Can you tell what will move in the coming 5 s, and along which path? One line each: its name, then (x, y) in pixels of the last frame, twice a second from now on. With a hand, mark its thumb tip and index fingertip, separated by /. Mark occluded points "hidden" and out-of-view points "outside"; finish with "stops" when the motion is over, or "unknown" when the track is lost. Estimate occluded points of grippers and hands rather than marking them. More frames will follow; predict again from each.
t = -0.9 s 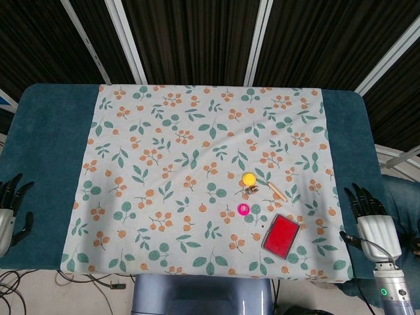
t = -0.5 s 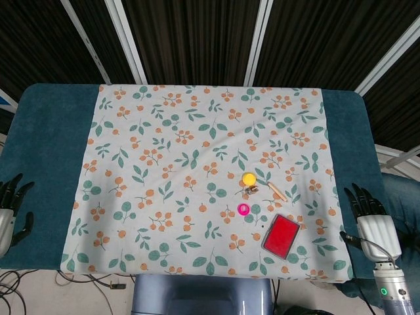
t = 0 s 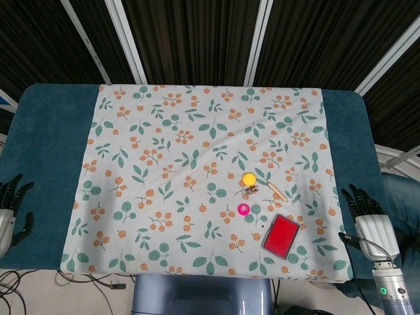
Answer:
right robot hand: (339, 234)/(342, 190) (305, 214)/(303, 183) (269, 205)/(267, 182) (246, 203)/(245, 185) (246, 199)/(248, 184) (244, 198)/(247, 183) (248, 197)/(251, 187) (249, 196)/(252, 189) (248, 196)/(251, 189) (251, 195)/(251, 189) (256, 192)/(254, 186)

